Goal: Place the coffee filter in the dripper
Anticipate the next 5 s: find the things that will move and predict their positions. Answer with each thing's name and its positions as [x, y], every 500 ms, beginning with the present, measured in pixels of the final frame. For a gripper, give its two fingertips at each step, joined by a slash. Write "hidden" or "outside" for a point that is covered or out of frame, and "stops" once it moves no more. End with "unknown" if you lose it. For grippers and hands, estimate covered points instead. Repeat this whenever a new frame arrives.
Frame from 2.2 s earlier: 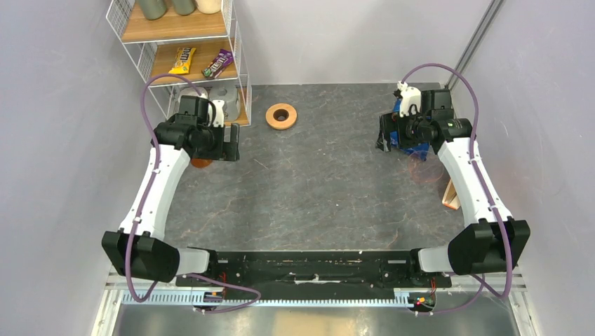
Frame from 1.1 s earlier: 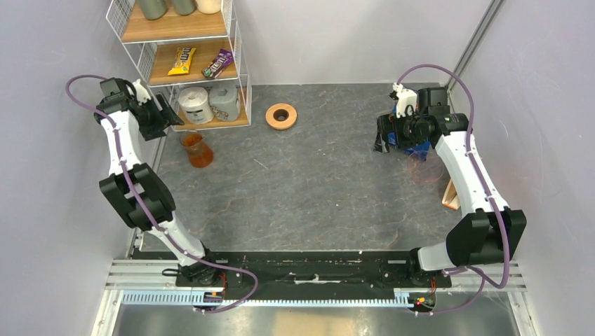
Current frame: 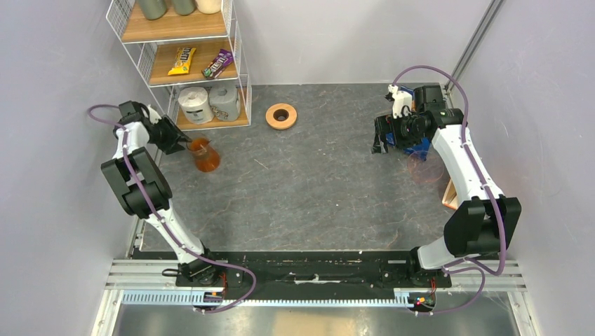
amber glass carafe: [204, 155] [223, 161] [254, 177] [272, 187] [274, 187] [274, 187] [275, 187] [276, 187] [275, 187] [278, 188] [282, 189]
robot's left gripper: [184, 147]/[190, 140] [208, 161]/[214, 153] [244, 169]/[250, 161] [236, 154]/[247, 145] [231, 168]/[233, 185] [259, 166]/[261, 188] [275, 167]/[279, 189] [287, 164]/[298, 183] [259, 149]/[263, 173] [263, 172]/[260, 188] [271, 179]/[270, 191]
robot's right gripper: [374, 151]/[395, 146] [374, 152]/[395, 146] [375, 154]/[396, 148] [375, 155]/[396, 149] [375, 156]/[396, 149] [375, 157]/[395, 149] [374, 158]/[394, 150] [375, 158]/[394, 151] [374, 161]/[393, 153] stops

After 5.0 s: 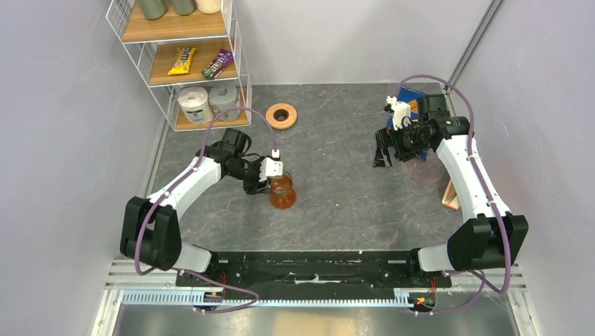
amber glass carafe: [282, 189] [297, 184] [307, 180] stops
wooden ring holder: [281, 116] [281, 116] [281, 116] [281, 116] [281, 116] [281, 116] [281, 116] [281, 116] [278, 117] [280, 126] [292, 154]
robot's left gripper: [271, 179]/[271, 192] [285, 177]/[288, 186] [295, 179]/[300, 186] [267, 158]/[282, 174] [260, 149]/[277, 145] [266, 146]/[275, 135] [269, 129]/[274, 120] [272, 125]/[274, 118] [273, 119]/[273, 119] [269, 119]/[269, 119] [277, 151]/[277, 151]
robot's right gripper: [374, 165]/[394, 157] [374, 165]/[394, 157] [374, 165]/[394, 157] [375, 162]/[395, 153] [378, 149]/[398, 140] [384, 153]/[405, 143] [388, 156]/[409, 145] [389, 157]/[411, 146] [389, 159]/[411, 149] [378, 150]/[399, 142] [354, 138]/[370, 141]

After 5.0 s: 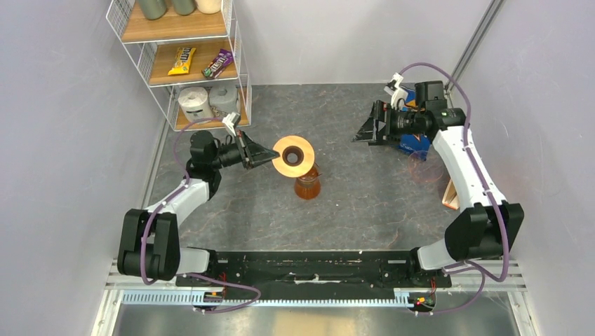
wooden ring holder: [293, 156] [300, 166] [305, 163] [306, 165] stops
robot's left gripper: [279, 154]/[279, 154] [287, 165]/[287, 165] [292, 160]/[292, 160] [293, 163]/[293, 163] [293, 167]/[294, 159] [284, 173]/[287, 166] [291, 177]/[293, 174] [293, 179]/[296, 173] [264, 161]/[275, 158] [266, 157]/[280, 166] [263, 152]/[276, 163]
robot's right gripper: [353, 139]/[368, 143] [351, 143]/[366, 148] [351, 146]/[365, 149] [351, 146]/[365, 149] [351, 146]/[365, 150] [348, 149]/[363, 152] [347, 151]/[362, 153] [347, 151]/[362, 153] [368, 153]/[387, 145] [422, 150]/[438, 139] [429, 157]/[439, 147]

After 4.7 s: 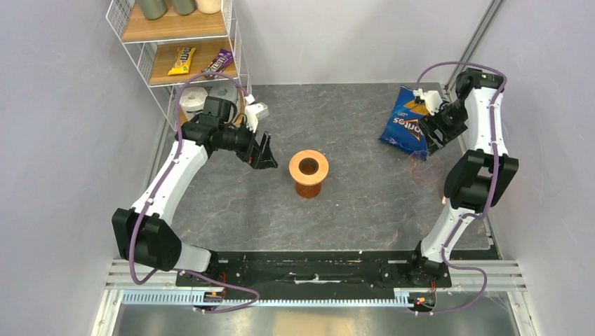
clear glass dripper cone: [426, 168] [426, 168] [415, 157] [404, 145] [352, 143] [317, 153] [310, 157] stops
robot's left gripper: [263, 154]/[277, 165] [263, 150]/[277, 162] [263, 152]/[277, 163] [262, 152]/[276, 162] [240, 144]/[259, 146] [238, 151]/[258, 150] stops
robot's right gripper: [429, 154]/[442, 144] [430, 159]/[439, 148] [429, 160]/[430, 158] [420, 148]/[420, 148] [360, 131]/[360, 131] [328, 147]/[328, 147] [322, 146]/[322, 146] [326, 145]/[326, 145] [324, 146]/[324, 146] [322, 148]/[322, 148] [318, 150]/[325, 148]

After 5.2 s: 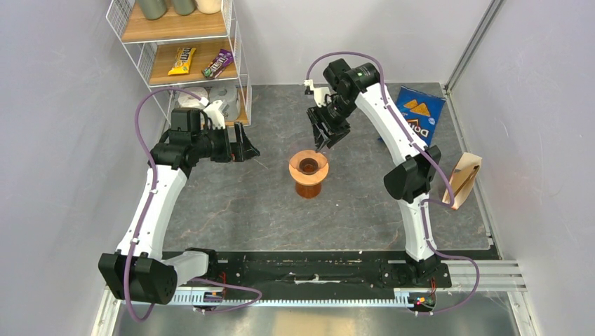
robot's left gripper: [238, 153]/[258, 152] [245, 135]/[263, 140] [275, 162]/[286, 162] [284, 160]/[291, 159] [289, 157]/[293, 156] stops
robot's right gripper: [316, 151]/[327, 147] [335, 135]/[352, 125] [326, 152]/[337, 148] [324, 150]/[331, 149] [325, 151]/[327, 151] [325, 148]/[325, 148] stops

